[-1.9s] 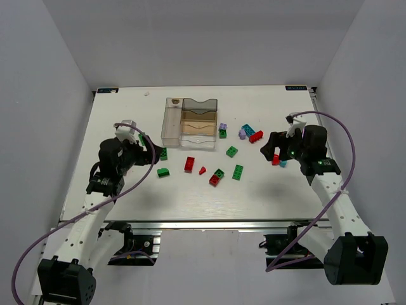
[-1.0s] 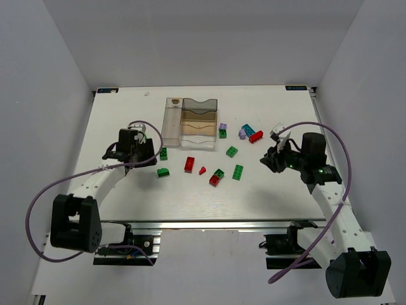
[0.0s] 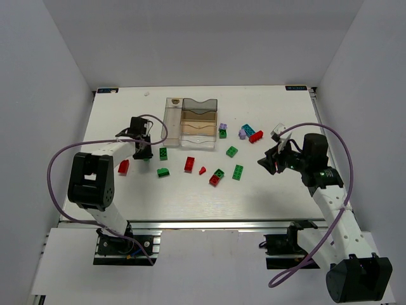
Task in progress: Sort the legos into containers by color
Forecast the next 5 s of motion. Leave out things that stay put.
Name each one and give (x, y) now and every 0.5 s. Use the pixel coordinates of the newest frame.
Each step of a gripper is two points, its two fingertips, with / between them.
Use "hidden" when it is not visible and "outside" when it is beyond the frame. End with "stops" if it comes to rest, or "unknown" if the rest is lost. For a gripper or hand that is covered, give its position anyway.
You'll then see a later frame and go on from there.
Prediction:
small green lego with yellow mark: (147, 158) hidden hidden (175, 140) stops
robot's left gripper: (144, 158)/(148, 157) (147, 140)/(152, 140) (168, 124)/(172, 124) (166, 124)/(178, 123) (150, 142)/(162, 141) (139, 139)/(152, 137) stops
robot's right gripper: (258, 161)/(264, 153) (259, 159)/(260, 157) (258, 160)/(258, 159) (252, 167)/(261, 155) (243, 170)/(250, 162) (233, 170)/(249, 166) (234, 164)/(249, 162) (232, 171)/(245, 168) (230, 172)/(239, 169) (225, 169)/(235, 166) (229, 171)/(238, 168)

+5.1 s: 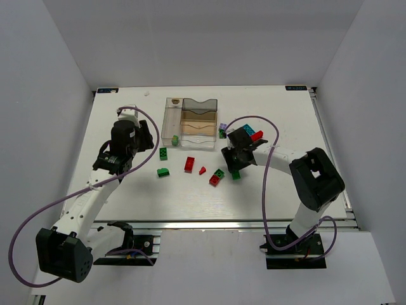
long green lego: (235, 172) (240, 177) (218, 147) (181, 128) (169, 123) (174, 130) stops
robot's left gripper: (139, 138)/(151, 136) (139, 137)/(151, 135) (140, 137)/(152, 136) (139, 134)/(151, 134) (142, 135)/(155, 136) (150, 141)/(159, 142) (157, 154)/(169, 153) (157, 154)/(169, 153) (157, 152)/(164, 151) (165, 117)/(172, 116) (166, 121)/(176, 120)
robot's right gripper: (230, 171)/(238, 168) (233, 172)/(239, 170) (216, 148)/(219, 143) (171, 125)/(175, 121) (164, 118)/(168, 115) (173, 114)/(176, 111) (220, 141)/(227, 132) (231, 153)/(236, 142) (234, 152)/(238, 143) (237, 149)/(239, 146) (238, 149)/(241, 143)

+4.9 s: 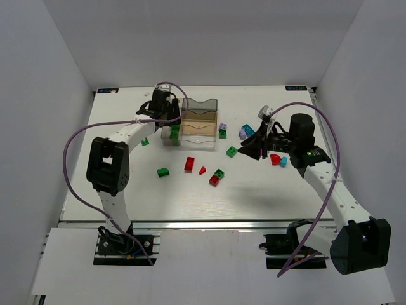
curved green lego: (163, 172) (163, 172) (163, 172) (164, 172) hidden hidden (167, 126) stops
robot's left gripper: (165, 122)/(178, 120) (150, 156)/(167, 150) (151, 174)/(168, 167) (157, 174)/(170, 169) (160, 162)/(170, 159) (167, 123)/(177, 120) (168, 121)/(180, 118) (157, 137)/(169, 136) (149, 131)/(163, 130) (147, 131)/(162, 130) (143, 129)/(158, 128)
robot's right gripper: (238, 149)/(241, 143) (238, 150)/(241, 144) (238, 149)/(242, 144) (238, 150)/(241, 145) (238, 150)/(241, 145) (238, 150)/(241, 145) (237, 161)/(241, 147) (243, 169)/(237, 154) (239, 160)/(232, 147) (235, 156)/(227, 147) (232, 159)/(228, 154)

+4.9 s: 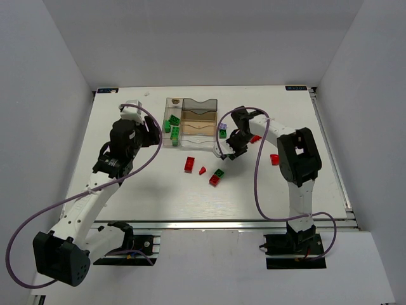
square green lego: hidden (172, 114) hidden hidden (174, 131) stops
flat green lego: hidden hidden hidden hidden hidden (143, 139) (144, 139) (145, 139) (152, 134) (168, 125) (169, 135)
robot's left gripper: (144, 129)/(159, 129) (136, 129)/(151, 127) (129, 128)/(145, 125) (136, 131)/(152, 129) (149, 138)/(150, 137) (144, 135)/(157, 131) (140, 137)/(152, 132) (142, 138)/(148, 136) (147, 130)/(153, 128) (167, 121)/(173, 120) (165, 121)/(170, 120)
robot's right gripper: (232, 158)/(228, 152) (192, 135)/(192, 128) (165, 115)/(169, 110) (163, 120)/(171, 112) (194, 132)/(198, 125) (227, 166)/(235, 150) (233, 161)/(237, 152) (234, 159)/(239, 150) (235, 159)/(240, 150) (233, 165)/(240, 152) (234, 187)/(231, 169)

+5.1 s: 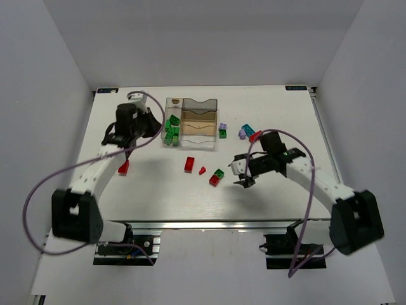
robot's left gripper: (161, 125)/(162, 125) (143, 129)/(157, 127) (143, 128)/(157, 127) (143, 128)/(157, 126) (143, 128)/(157, 126) (142, 128)/(156, 126) (142, 127)/(156, 126) (142, 127)/(156, 126) (136, 127)/(151, 125) (122, 127)/(138, 123) (123, 128)/(139, 123)
robot's right gripper: (232, 182)/(228, 166) (225, 176)/(216, 166) (220, 171)/(220, 171) (227, 175)/(215, 161) (222, 180)/(209, 167) (218, 180)/(207, 171) (218, 180)/(210, 174) (218, 177)/(212, 173) (207, 162)/(203, 155) (170, 122)/(172, 114) (168, 121)/(174, 109)

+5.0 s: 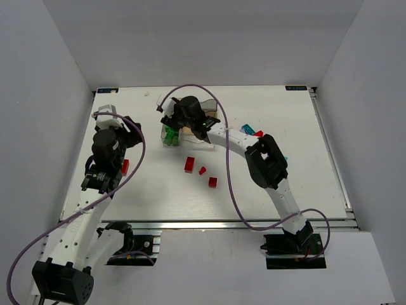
robot's right gripper: (168, 121)/(174, 109) (184, 108)/(184, 108) (226, 109)/(236, 103) (226, 128)/(239, 126) (222, 130)/(235, 128) (219, 131)/(231, 130) (219, 134)/(230, 132) (225, 134)/(231, 133) (209, 111)/(215, 108) (162, 126)/(166, 121) (162, 123)/(169, 113)

